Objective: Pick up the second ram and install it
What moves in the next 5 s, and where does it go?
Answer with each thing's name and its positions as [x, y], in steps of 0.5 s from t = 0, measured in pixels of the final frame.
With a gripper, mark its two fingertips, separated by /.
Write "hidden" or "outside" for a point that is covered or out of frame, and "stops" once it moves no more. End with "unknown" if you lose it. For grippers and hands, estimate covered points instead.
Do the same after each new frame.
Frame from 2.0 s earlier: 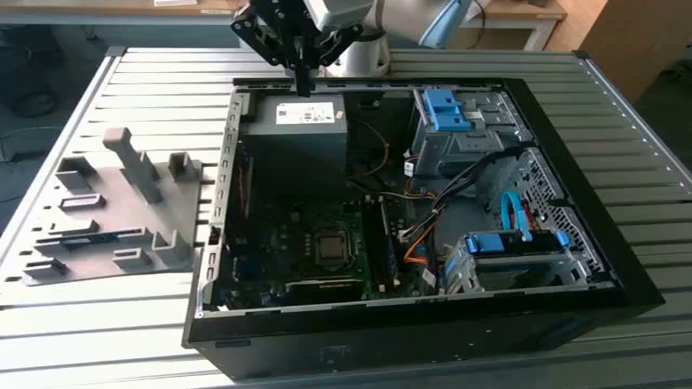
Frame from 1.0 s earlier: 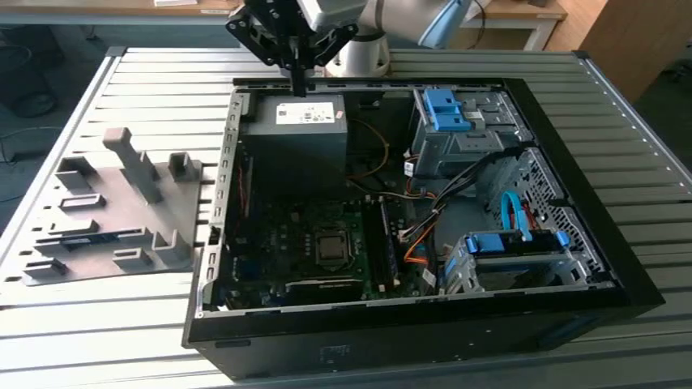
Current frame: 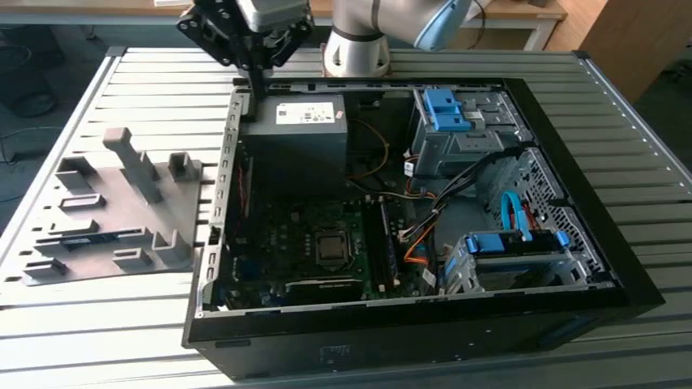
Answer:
gripper: [264, 94]/[264, 94] [247, 95]/[247, 95] [235, 95]/[235, 95] [223, 96]/[223, 96] [209, 96]/[209, 96] [199, 97]/[199, 97] [190, 97]/[190, 97] [182, 97]/[182, 97] [172, 98]/[172, 98] [161, 98]/[161, 98] [153, 99]/[153, 99]

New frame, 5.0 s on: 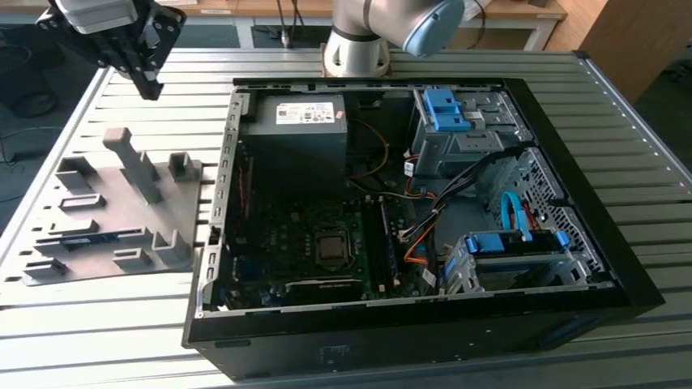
gripper: [153, 99]/[153, 99] [148, 99]/[147, 99] [142, 99]/[142, 99] [134, 101]/[134, 101] [125, 104]/[125, 104] [111, 110]/[111, 110] [100, 114]/[100, 114] [97, 117]/[97, 117] [93, 122]/[93, 122] [91, 129]/[90, 129] [91, 135]/[91, 135]

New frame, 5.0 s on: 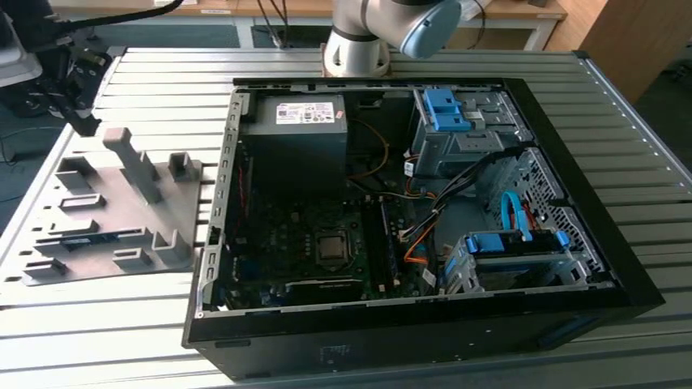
gripper: [91, 135]/[91, 135] [90, 140]/[89, 140] [90, 146]/[90, 146] [89, 149]/[89, 149] [89, 152]/[89, 152] [88, 155]/[88, 155] [88, 159]/[88, 159] [88, 164]/[88, 164] [80, 170]/[80, 170] [74, 177]/[73, 177] [72, 182]/[71, 182]

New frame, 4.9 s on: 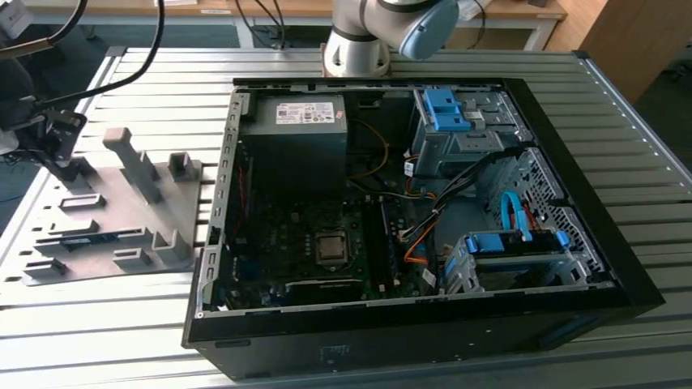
gripper: [72, 181]/[71, 181] [71, 185]/[71, 185] [71, 189]/[71, 189] [72, 192]/[72, 192] [73, 195]/[73, 195] [74, 199]/[74, 199] [76, 202]/[76, 202] [78, 206]/[78, 206] [81, 213]/[81, 213] [83, 221]/[83, 221] [86, 226]/[86, 226]

